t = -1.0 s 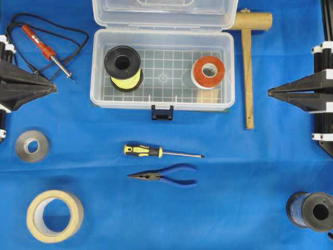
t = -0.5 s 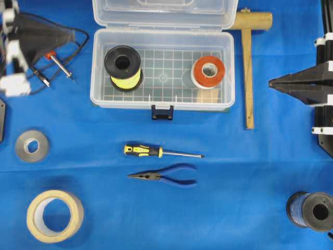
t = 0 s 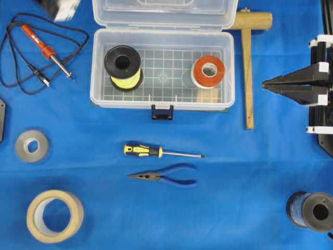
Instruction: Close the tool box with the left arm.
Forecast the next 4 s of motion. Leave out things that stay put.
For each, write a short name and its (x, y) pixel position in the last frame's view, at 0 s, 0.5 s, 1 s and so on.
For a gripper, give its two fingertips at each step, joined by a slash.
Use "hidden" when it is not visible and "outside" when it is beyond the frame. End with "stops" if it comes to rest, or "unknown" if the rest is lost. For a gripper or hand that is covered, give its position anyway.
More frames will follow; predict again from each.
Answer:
clear plastic toolbox lid: (165, 10) (165, 10) (165, 11) (165, 14) (168, 30) (165, 49) (163, 58) stops
robot's left gripper: outside outside outside outside (143, 36)/(146, 76) (128, 87)/(125, 130) (113, 86)/(109, 130) (66, 76)/(61, 122) (47, 86)/(41, 128)
robot's right gripper: (284, 74)/(284, 66) (278, 72)/(278, 64) (277, 68)/(277, 61) stops

